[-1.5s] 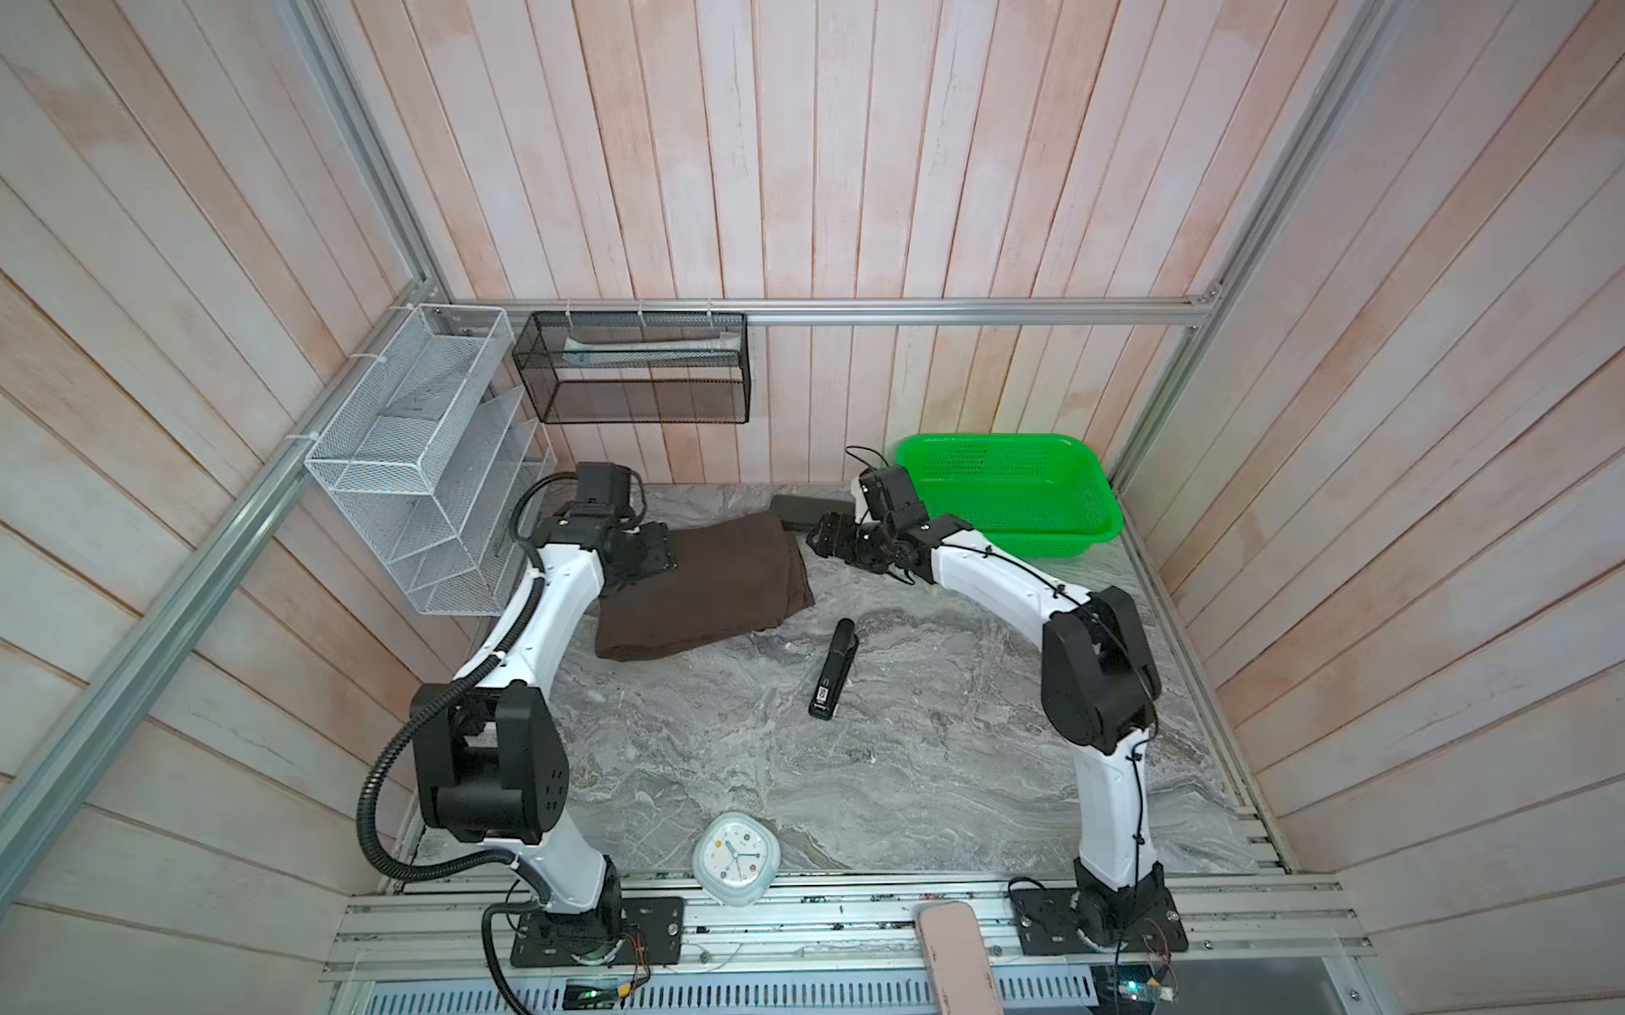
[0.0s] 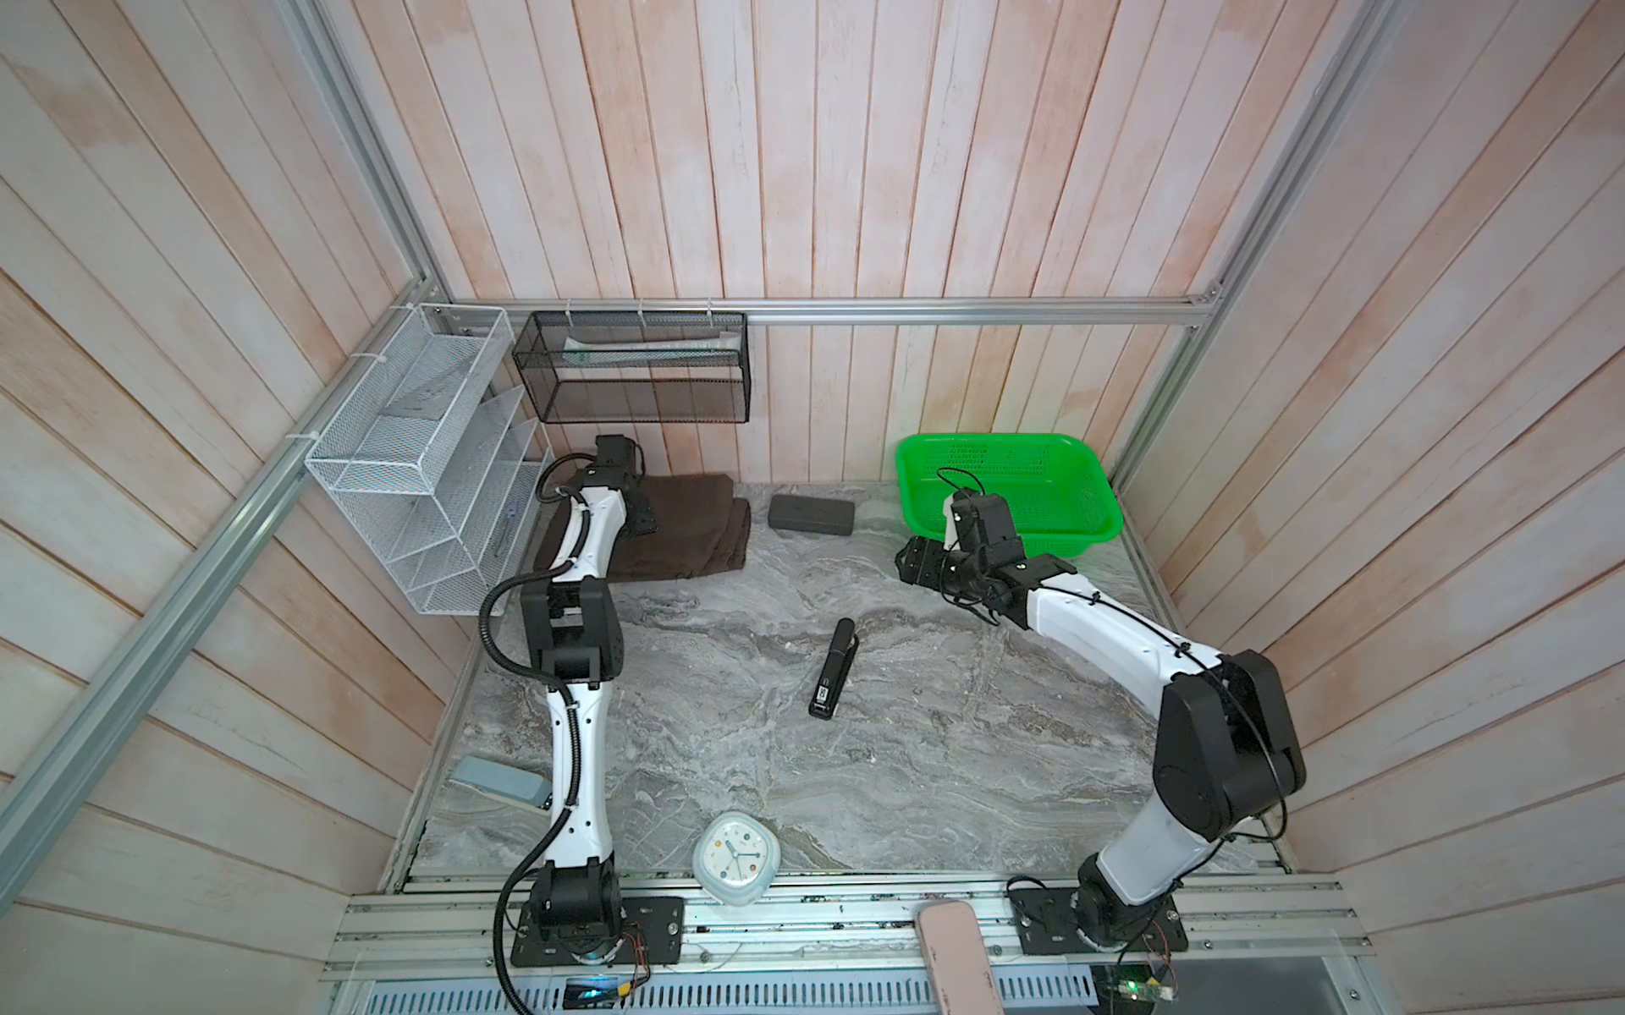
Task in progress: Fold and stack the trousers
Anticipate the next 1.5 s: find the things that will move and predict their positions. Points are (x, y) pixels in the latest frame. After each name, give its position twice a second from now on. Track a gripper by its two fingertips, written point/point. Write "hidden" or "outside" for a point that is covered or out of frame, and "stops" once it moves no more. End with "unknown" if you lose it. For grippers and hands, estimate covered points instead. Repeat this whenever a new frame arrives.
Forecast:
robot's left gripper: (600, 535)/(639, 526) (597, 510)/(650, 498) (548, 642)/(598, 619) (561, 639)/(609, 620)
robot's right gripper: (897, 558)/(935, 569) (961, 573)/(1008, 578) (1043, 615)/(1099, 627) (1054, 609)/(1117, 624)

